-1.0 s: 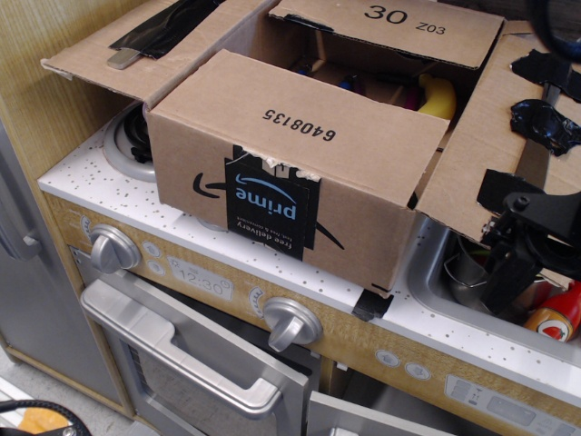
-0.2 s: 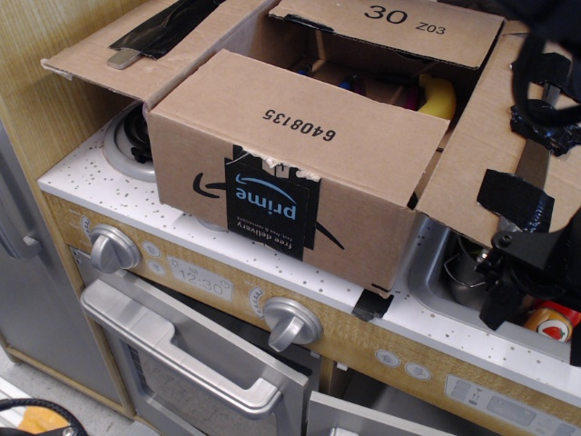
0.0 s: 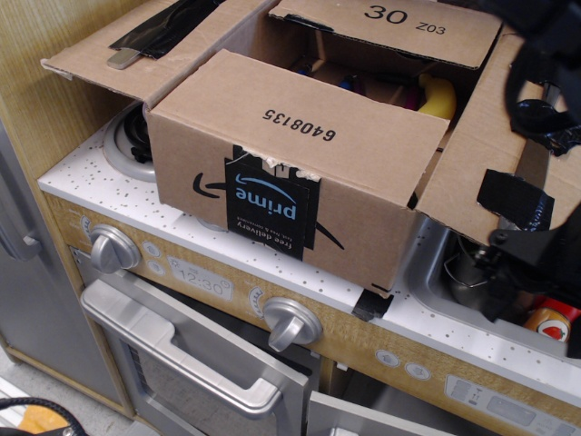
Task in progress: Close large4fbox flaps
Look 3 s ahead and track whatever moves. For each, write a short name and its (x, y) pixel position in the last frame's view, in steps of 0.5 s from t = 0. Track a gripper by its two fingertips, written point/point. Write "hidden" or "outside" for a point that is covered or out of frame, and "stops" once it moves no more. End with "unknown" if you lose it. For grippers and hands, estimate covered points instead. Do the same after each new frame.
black robot gripper: (488, 319)/(572, 357) (488, 307)/(570, 346) (537, 260)/(579, 302) (505, 205)/(563, 251) (473, 150)/(545, 200) (401, 140)/(471, 187) (369, 136)/(441, 169)

